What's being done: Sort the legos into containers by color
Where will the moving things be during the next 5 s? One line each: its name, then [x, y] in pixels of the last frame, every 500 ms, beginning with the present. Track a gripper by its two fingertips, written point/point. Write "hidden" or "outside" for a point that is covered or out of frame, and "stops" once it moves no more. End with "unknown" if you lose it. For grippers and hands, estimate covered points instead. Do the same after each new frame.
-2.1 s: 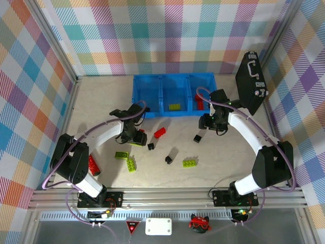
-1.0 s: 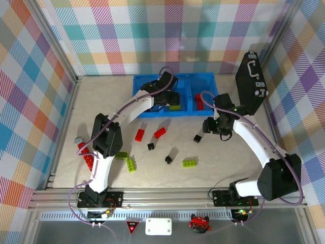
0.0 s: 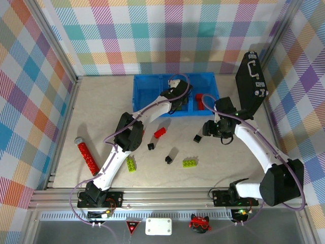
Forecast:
robot's left gripper: [173, 94]/[183, 97] [171, 95]/[182, 99] [172, 93]/[183, 97] [169, 101]/[179, 106] [154, 114]/[164, 121] [143, 132]/[153, 137] [146, 139]/[155, 143] [149, 140]/[156, 143] [149, 142]/[154, 145] [147, 138]/[152, 141] [144, 116]/[149, 119]
robot's right gripper: [204, 134]/[215, 135] [205, 134]/[215, 136] [205, 134]/[215, 136] [205, 136]/[215, 138] [203, 137]/[213, 140] [200, 138]/[210, 141] stops

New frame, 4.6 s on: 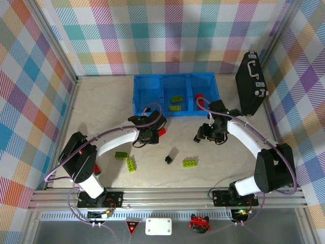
robot's left gripper: [148, 135]/[153, 137] [143, 110]/[148, 113] [143, 98]/[148, 101] [148, 97]/[152, 99] [145, 97]/[150, 99] [145, 96]/[152, 99] [140, 91]/[148, 95] [129, 106]/[137, 110] [115, 115]/[123, 119] [109, 113]/[118, 118] [109, 114]/[118, 118]
robot's right gripper: [199, 139]/[208, 141] [200, 139]/[209, 141] [201, 139]/[211, 142] [203, 139]/[213, 141] [204, 140]/[214, 142] [204, 140]/[214, 142] [203, 140]/[213, 142] [200, 145]/[210, 146] [191, 160]/[202, 160] [184, 168]/[198, 167] [180, 165]/[195, 165]

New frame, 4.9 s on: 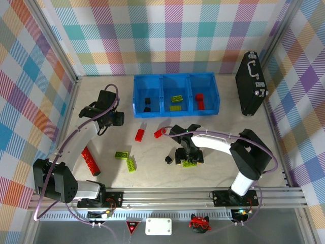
green lego brick: [189, 163] [189, 163] [189, 163] [189, 163] [189, 163] [189, 163] [187, 162] [187, 161] [181, 139] [176, 119] [176, 105]
robot's right gripper: [180, 165]/[195, 165] [181, 165]/[195, 164] [181, 165]/[195, 165] [182, 165]/[196, 165] [181, 166]/[195, 166] [181, 165]/[195, 166] [179, 163]/[193, 164] [180, 162]/[192, 163] [175, 148]/[187, 149] [170, 117]/[182, 118] [170, 102]/[181, 103]

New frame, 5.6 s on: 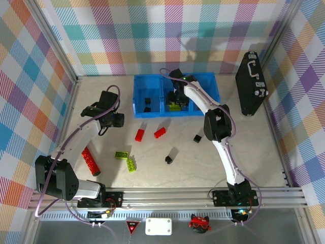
red lego brick: [160, 133] [160, 133] [160, 133] [160, 133] [160, 133] [160, 133] [160, 133] [160, 130] [167, 121] [188, 107] [201, 101]
robot's left gripper: [109, 115]/[117, 120] [109, 115]/[117, 120] [110, 116]/[118, 120] [120, 125]/[129, 129] [123, 128]/[132, 133] [111, 123]/[120, 128] stops
robot's right gripper: [170, 105]/[180, 106] [169, 103]/[181, 104] [170, 97]/[183, 98] [176, 109]/[189, 110] [169, 130]/[182, 127] [154, 137]/[168, 130] [153, 137]/[165, 131] [153, 134]/[162, 130] [155, 131]/[165, 127] [181, 107]/[192, 106] [198, 92]/[208, 98]

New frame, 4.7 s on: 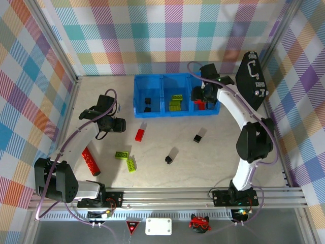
red lego brick: [200, 101] [203, 102] [206, 103] [208, 104] [208, 104] [208, 104] [208, 104] hidden hidden hidden hidden
robot's left gripper: [111, 122]/[120, 126] [111, 122]/[120, 126] [111, 121]/[120, 126] [110, 121]/[120, 125] [109, 121]/[119, 125] [109, 121]/[118, 125] [110, 122]/[119, 126] [112, 131]/[123, 135] [114, 143]/[130, 149] [115, 148]/[128, 152] [117, 150]/[127, 154]
robot's right gripper: [193, 99]/[205, 101] [202, 93]/[209, 102] [207, 99]/[209, 108] [207, 98]/[209, 108] [208, 96]/[211, 108] [200, 89]/[210, 98] [187, 103]/[201, 105] [187, 113]/[201, 112] [188, 115]/[201, 114] stops

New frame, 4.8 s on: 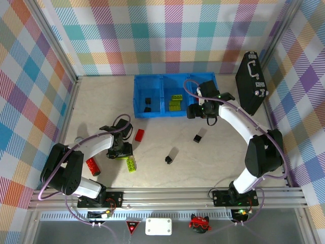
green lego brick: [121, 155] [122, 154] [137, 142] [154, 127] [172, 112] hidden hidden hidden hidden hidden hidden
robot's left gripper: [117, 150]/[127, 154] [117, 150]/[127, 153] [125, 138]/[135, 141] [153, 121]/[162, 126] [169, 106]/[178, 111] [174, 94]/[183, 98] [175, 83]/[185, 85] [172, 81]/[182, 84] [170, 83]/[182, 86] [171, 84]/[182, 88] [168, 85]/[179, 88]
robot's right gripper: [189, 115]/[203, 115] [189, 115]/[203, 115] [192, 115]/[206, 115] [201, 119]/[216, 119] [206, 120]/[223, 121] [208, 122]/[225, 123] [208, 125]/[225, 126] [208, 126]/[224, 127] [208, 126]/[224, 127] [207, 127]/[223, 128] [204, 130]/[220, 131]

